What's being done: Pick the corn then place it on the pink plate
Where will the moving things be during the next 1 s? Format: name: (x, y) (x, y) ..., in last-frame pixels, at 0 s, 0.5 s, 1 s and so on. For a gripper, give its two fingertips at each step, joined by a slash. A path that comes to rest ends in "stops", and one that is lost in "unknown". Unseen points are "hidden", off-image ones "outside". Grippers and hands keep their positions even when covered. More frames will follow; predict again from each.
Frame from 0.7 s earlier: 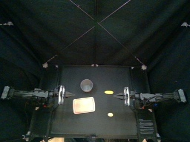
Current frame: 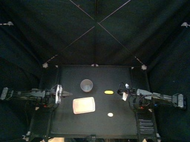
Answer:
right gripper: (119, 98)/(120, 94) (114, 96)/(116, 90) (109, 96)/(111, 90)

